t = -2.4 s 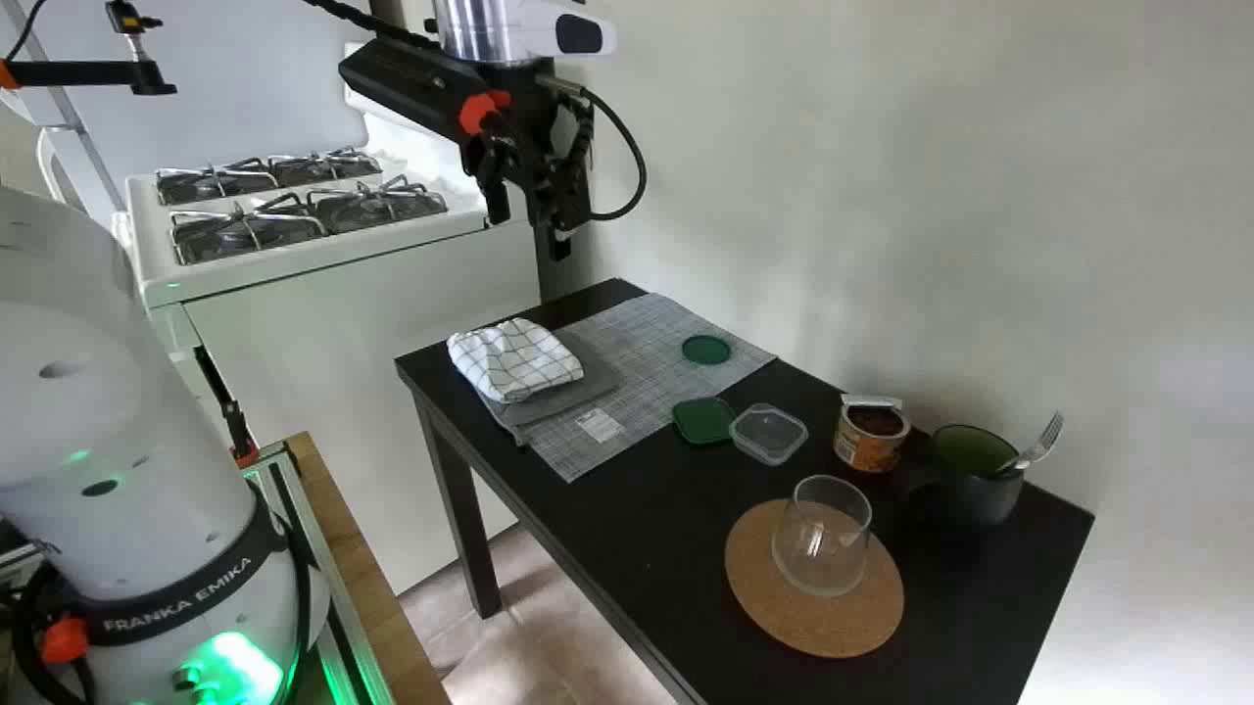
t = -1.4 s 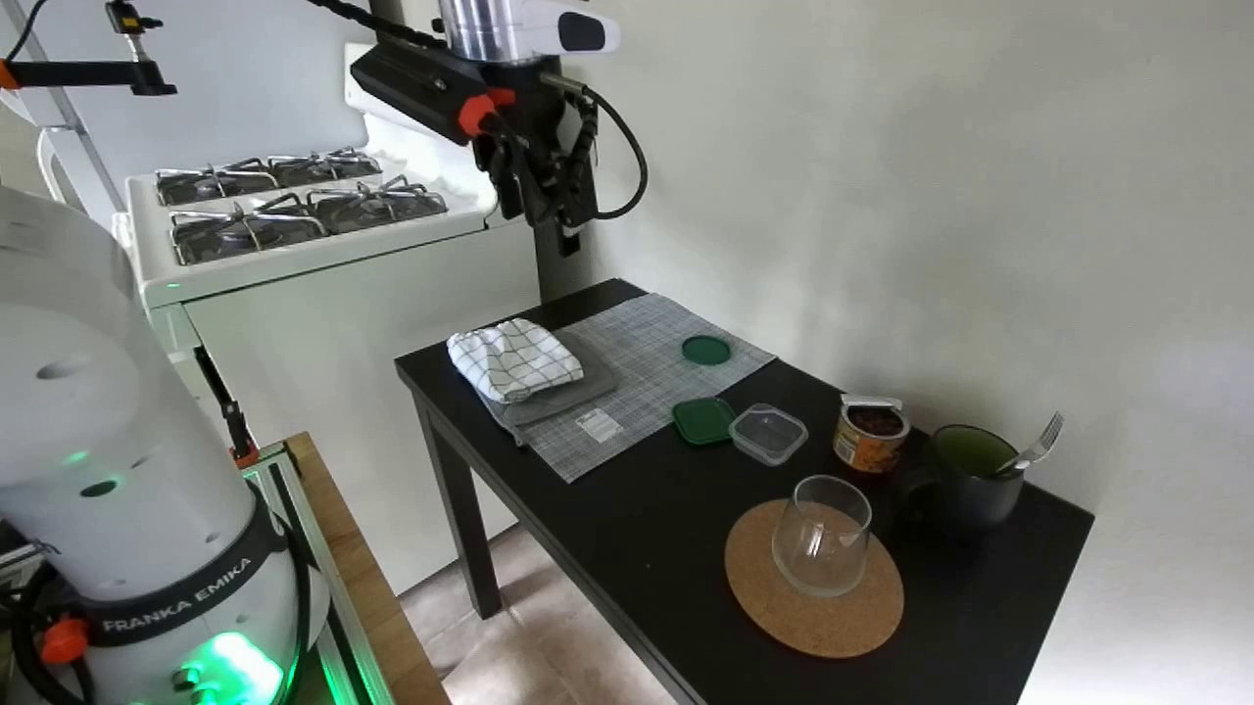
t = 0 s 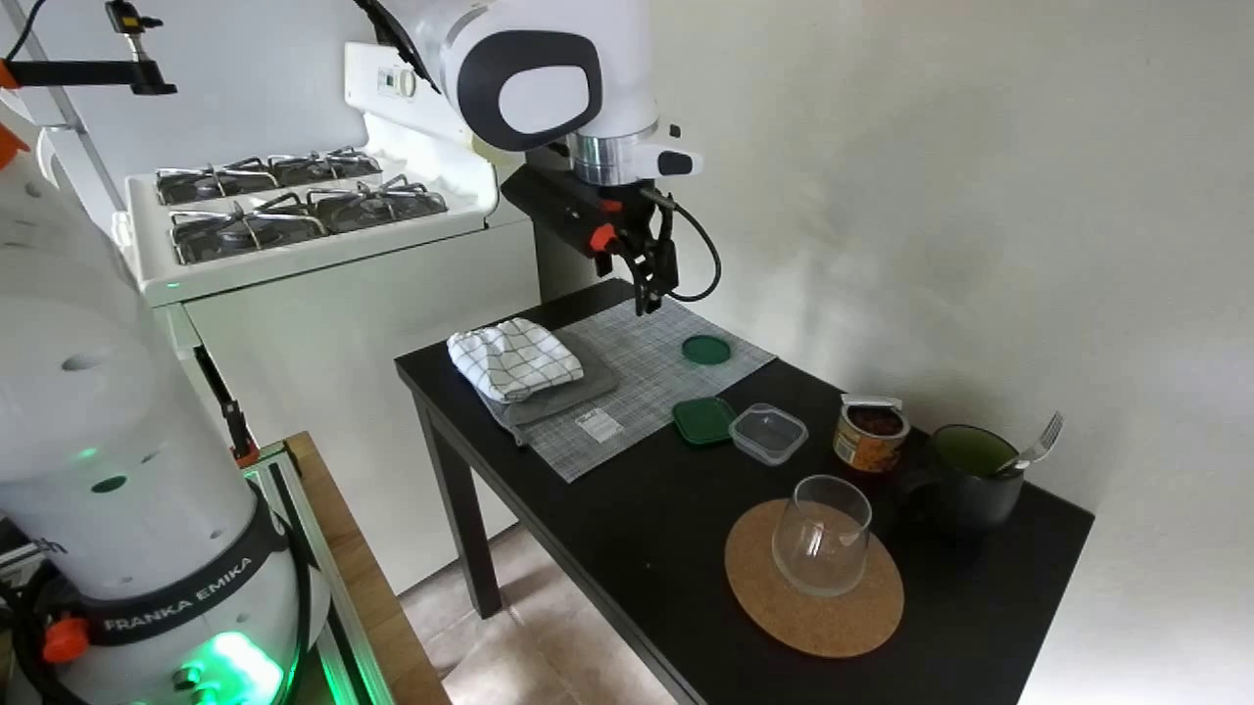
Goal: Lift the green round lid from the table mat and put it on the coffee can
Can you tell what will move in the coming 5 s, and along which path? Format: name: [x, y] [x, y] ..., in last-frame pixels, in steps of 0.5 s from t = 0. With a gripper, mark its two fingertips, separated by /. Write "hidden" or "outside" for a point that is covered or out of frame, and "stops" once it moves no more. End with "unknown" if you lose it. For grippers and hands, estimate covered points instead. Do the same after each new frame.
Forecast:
gripper: [652, 309]/[607, 277] [696, 348]/[649, 315] [702, 351]/[656, 318] [723, 343]/[682, 310] [746, 347]/[705, 322] [752, 358]/[713, 336] [746, 362]/[715, 344] [734, 359]/[725, 354] [726, 359]/[723, 357] [733, 363]/[712, 349] [723, 359]/[721, 358]

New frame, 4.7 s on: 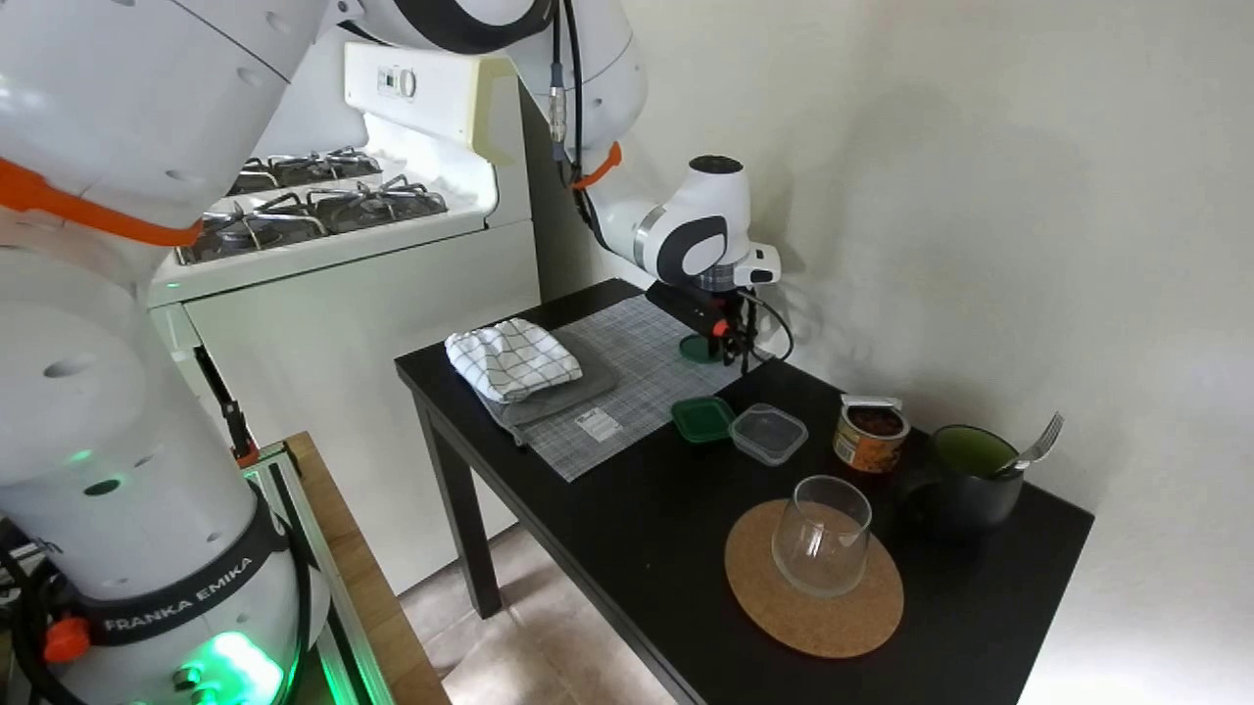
green round lid: [701, 347] [698, 331] [695, 316] [691, 313] [723, 343] [762, 374] [800, 403] [840, 406] [859, 400] [867, 404] [876, 412]
gripper: [730, 363]/[714, 353] [722, 358]/[722, 358] [722, 330]/[721, 330] [715, 320]/[714, 319] [756, 360]/[755, 360] [763, 351]/[762, 350] [819, 405]/[818, 405] [850, 449]/[850, 448] [872, 430]/[872, 429] [864, 429]/[864, 428] [880, 438]/[880, 437]

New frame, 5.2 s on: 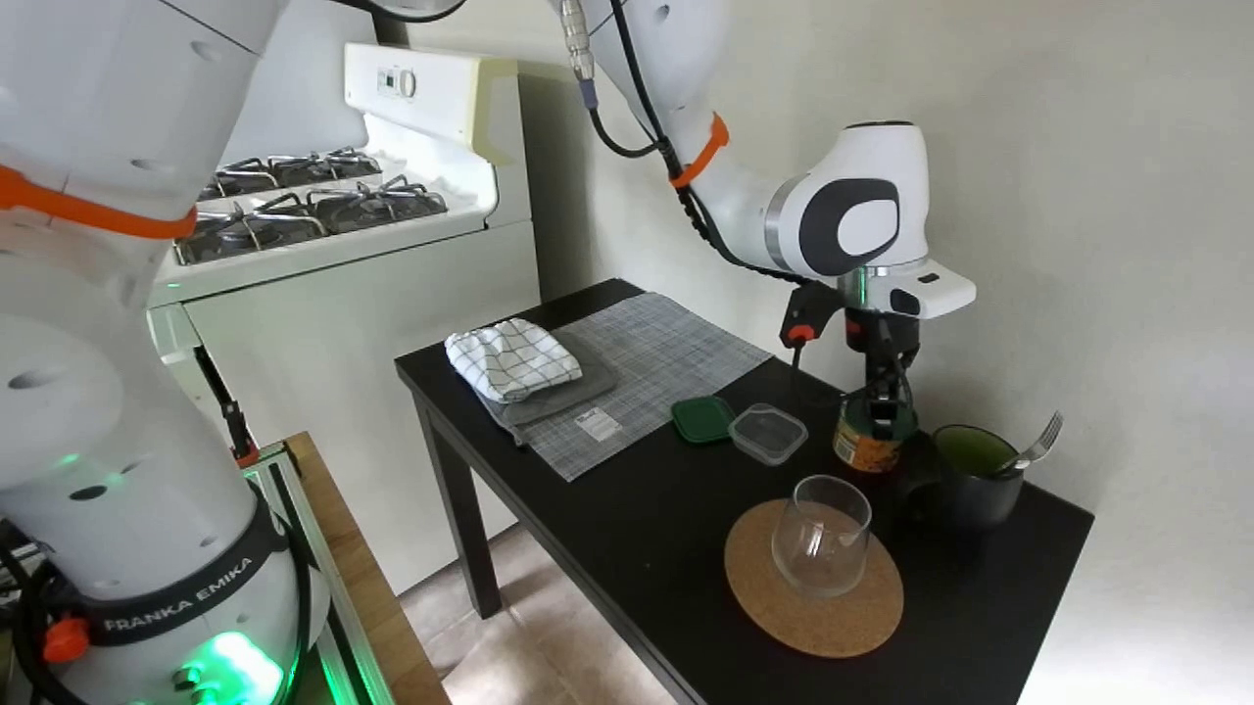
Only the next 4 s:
gripper: [884, 439]/[884, 439] [889, 436]/[889, 435] [878, 435]/[878, 435] [874, 439]/[874, 438] [876, 438]/[876, 437] [878, 436]/[878, 436] [880, 437]/[880, 432] [887, 435]/[884, 411] [898, 386]/[867, 355]

